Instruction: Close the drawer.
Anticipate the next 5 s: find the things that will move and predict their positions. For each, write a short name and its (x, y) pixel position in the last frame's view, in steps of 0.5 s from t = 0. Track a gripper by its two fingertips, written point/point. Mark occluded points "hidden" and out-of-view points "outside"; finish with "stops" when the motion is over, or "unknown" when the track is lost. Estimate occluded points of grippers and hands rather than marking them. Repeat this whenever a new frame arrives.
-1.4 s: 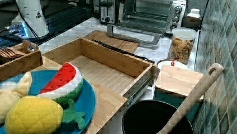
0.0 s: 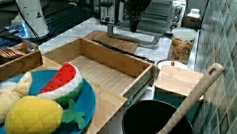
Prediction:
wooden drawer with black handle: (97, 70) (97, 70) (97, 70) (97, 70) (93, 72) (81, 81) (65, 91) (53, 99) (51, 101) stops
black robot gripper: (132, 32)/(134, 32) (129, 39)/(131, 39) (126, 46)/(128, 47) (123, 53)/(125, 53) (119, 54)/(122, 55) (110, 60)/(113, 61) (98, 68)/(101, 69) (88, 75)/(90, 76) (86, 76)/(88, 77) stops

